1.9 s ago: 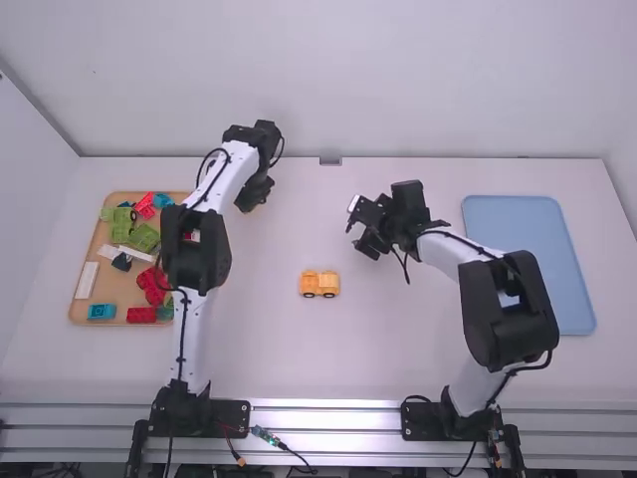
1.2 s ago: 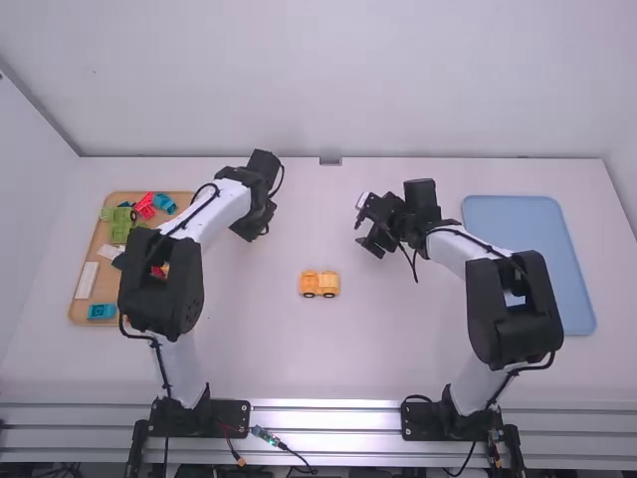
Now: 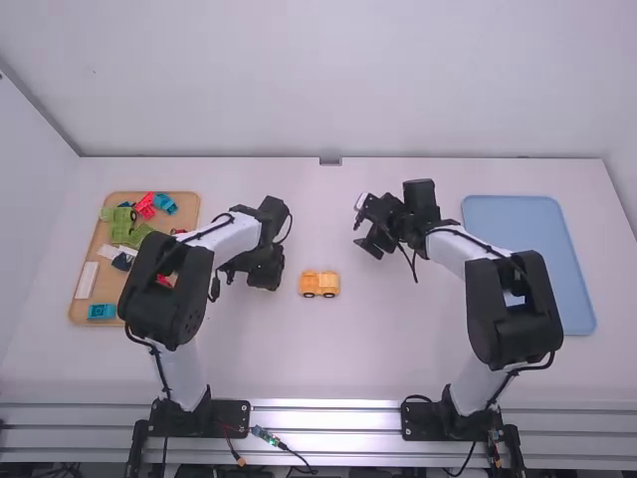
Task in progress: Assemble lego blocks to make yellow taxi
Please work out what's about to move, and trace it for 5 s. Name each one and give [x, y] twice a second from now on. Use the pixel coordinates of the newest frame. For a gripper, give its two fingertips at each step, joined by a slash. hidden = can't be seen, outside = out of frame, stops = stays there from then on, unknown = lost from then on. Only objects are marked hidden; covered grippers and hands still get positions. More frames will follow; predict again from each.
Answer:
robot's left gripper: [273, 288]/[275, 279] [277, 287]/[279, 278] [275, 291]/[279, 276] [274, 296]/[281, 272] [272, 296]/[287, 262] [251, 270]/[276, 243] [248, 247]/[285, 242] [275, 231]/[294, 256] [292, 235]/[293, 272] [271, 234]/[276, 274] [277, 248]/[282, 288]
robot's right gripper: [355, 240]/[372, 207] [355, 240]/[372, 207] [355, 240]/[372, 207] [355, 241]/[372, 208] [355, 241]/[372, 208] [355, 241]/[372, 208] [355, 236]/[372, 203] [350, 242]/[364, 207] [350, 268]/[353, 230] [338, 279]/[341, 240] [326, 288]/[330, 251]

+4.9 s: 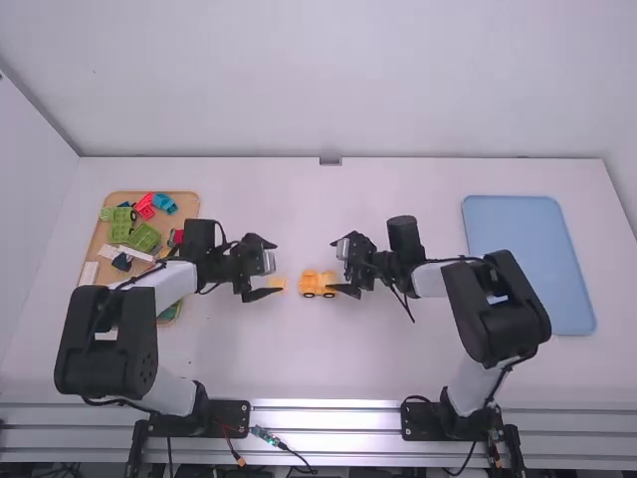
robot's left gripper: [277, 248]/[282, 288] [278, 255]/[282, 294] [280, 259]/[279, 296] [283, 262]/[280, 298] [284, 261]/[282, 297] [285, 266]/[283, 300] [284, 269]/[282, 294] [282, 274]/[281, 294] [282, 271]/[280, 291] [282, 280]/[280, 292] [282, 280]/[280, 290]
robot's right gripper: [327, 285]/[331, 246] [327, 293]/[330, 255] [328, 300]/[332, 263] [328, 300]/[332, 262] [327, 303]/[330, 266] stops

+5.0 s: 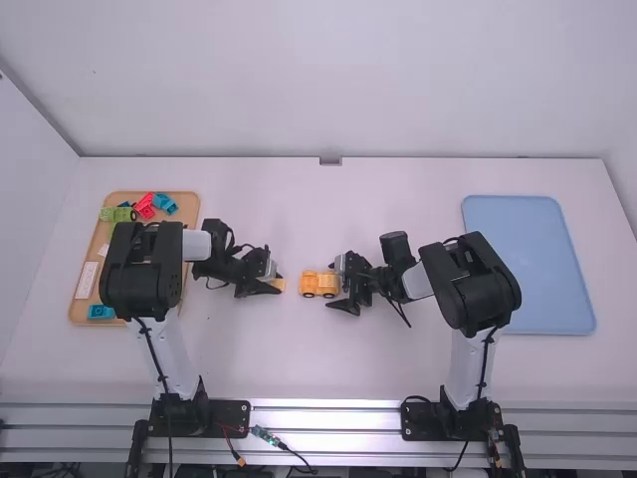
yellow sloped lego brick: [276, 284] [276, 284] [276, 283] [276, 280] [283, 274] [297, 269] [306, 279] stops
robot's left gripper: [282, 280]/[280, 290] [281, 279]/[280, 289] [281, 280]/[279, 290] [281, 274]/[279, 284] [289, 270]/[288, 279] [305, 263]/[303, 274] [311, 271]/[310, 282] [313, 274]/[312, 284] stops
robot's right gripper: [327, 303]/[329, 267] [320, 307]/[322, 271] [321, 297]/[323, 264] [321, 296]/[323, 273] stops

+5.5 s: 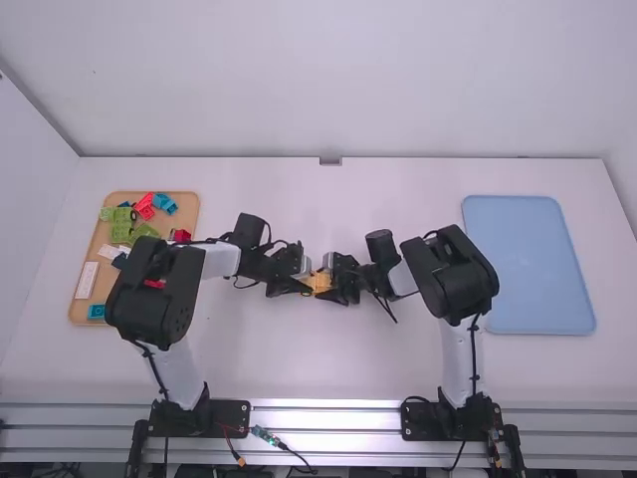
robot's left gripper: [313, 278]/[313, 288] [313, 275]/[313, 286] [313, 274]/[313, 285] [313, 275]/[312, 285] [313, 275]/[312, 285] [314, 263]/[312, 297] [309, 264]/[307, 294] [309, 272]/[309, 272] [308, 278]/[308, 278] stops

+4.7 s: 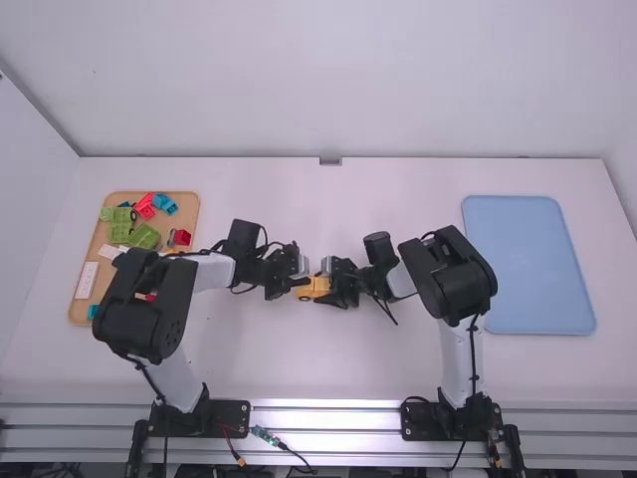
robot's left gripper: [310, 282]/[310, 282] [313, 282]/[313, 282] [312, 283]/[312, 283] [308, 278]/[308, 278] [278, 220]/[289, 251] [229, 202]/[253, 225] [160, 210]/[196, 208] [146, 228]/[184, 216] [153, 246]/[179, 235] [159, 255]/[179, 246] [159, 264]/[178, 256]
robot's right gripper: [315, 298]/[316, 277] [315, 298]/[316, 277] [315, 298]/[316, 277] [315, 296]/[315, 275] [317, 292]/[319, 269] [318, 296]/[321, 262] [336, 291]/[343, 259] [346, 264]/[359, 228] [348, 258]/[363, 222] stops

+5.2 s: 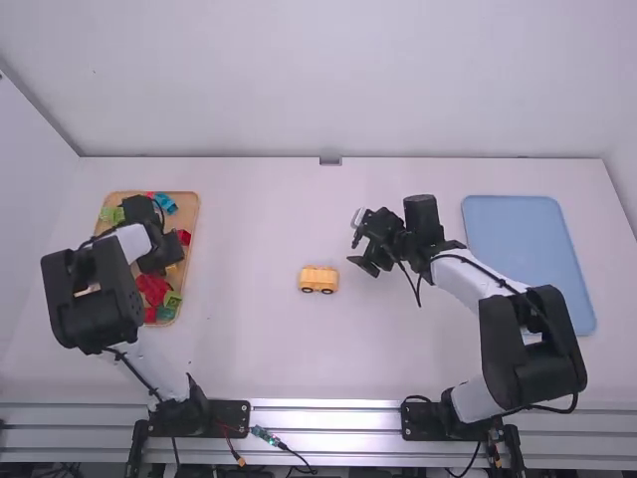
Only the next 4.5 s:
yellow rectangular lego brick: [167, 260] hidden hidden hidden [197, 215] [235, 229] [270, 244] [284, 250] [293, 253] [291, 255]
robot's left gripper: [161, 261]/[177, 255] [163, 260]/[177, 254] [166, 261]/[176, 257] [166, 260]/[175, 256] [171, 240]/[182, 237] [239, 228]/[247, 233] [272, 243]/[276, 251] [294, 249]/[295, 259] stops
robot's right gripper: [349, 257]/[365, 221] [349, 257]/[365, 221] [349, 257]/[365, 221] [352, 256]/[369, 221] [364, 260]/[381, 226] [350, 277]/[364, 245] [345, 279]/[356, 246] [333, 289]/[342, 256] [324, 298]/[332, 262] [317, 294]/[322, 259]

